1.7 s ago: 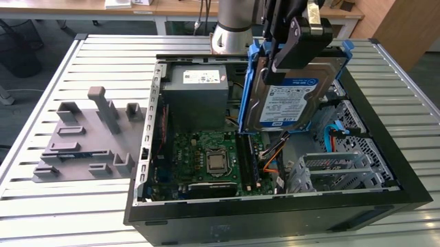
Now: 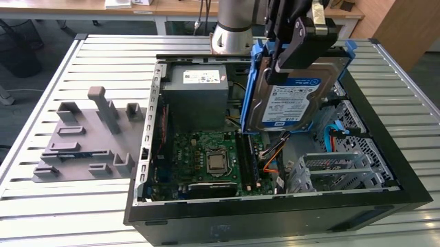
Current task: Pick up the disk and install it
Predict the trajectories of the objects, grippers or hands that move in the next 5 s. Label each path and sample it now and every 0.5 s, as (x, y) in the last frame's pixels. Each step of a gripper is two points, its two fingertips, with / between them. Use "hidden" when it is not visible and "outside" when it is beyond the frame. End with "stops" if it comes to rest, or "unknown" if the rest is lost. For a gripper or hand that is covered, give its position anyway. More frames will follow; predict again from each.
hard disk in blue caddy: (293, 88) (293, 88) (294, 89) (294, 89) (295, 89) (296, 89) (297, 89) (300, 89) (304, 89) stops
gripper: (269, 68)/(274, 82) (270, 68)/(274, 82) (270, 68)/(274, 83) (270, 68)/(275, 83) (271, 68)/(276, 83) (272, 68)/(277, 83) (274, 68)/(278, 83) (280, 68)/(285, 83) stops

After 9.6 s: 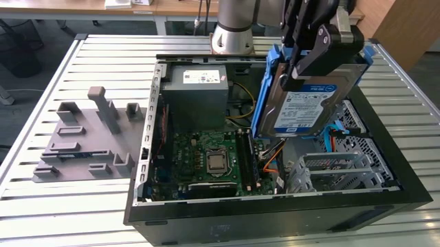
hard disk in blue caddy: (308, 93) (309, 95) (311, 98) (311, 101) (313, 103) (315, 106) (317, 108) (318, 110) (319, 111) (322, 113) (324, 115)
gripper: (284, 73)/(289, 88) (284, 75)/(290, 90) (285, 78)/(290, 93) (286, 80)/(291, 96) (287, 83)/(291, 99) (289, 85)/(294, 101) (292, 85)/(297, 102) (292, 88)/(298, 104) (293, 91)/(299, 108) (295, 93)/(300, 110) (299, 94)/(304, 111)

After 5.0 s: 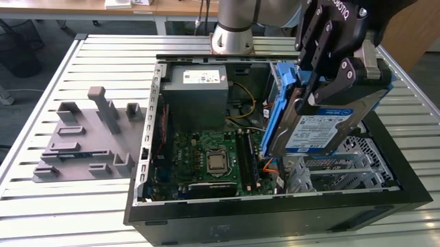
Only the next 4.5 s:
hard disk in blue caddy: (324, 115) (325, 115) (326, 116) (327, 116) (328, 117) (328, 118) (328, 118) (331, 119) (334, 120) (337, 122)
gripper: (299, 94)/(304, 111) (299, 95)/(304, 111) (300, 95)/(306, 112) (302, 95)/(308, 112) (302, 96)/(308, 113) (303, 97)/(308, 114) (303, 97)/(309, 114) (307, 97)/(313, 114) (308, 100)/(314, 117) (312, 101)/(318, 119)

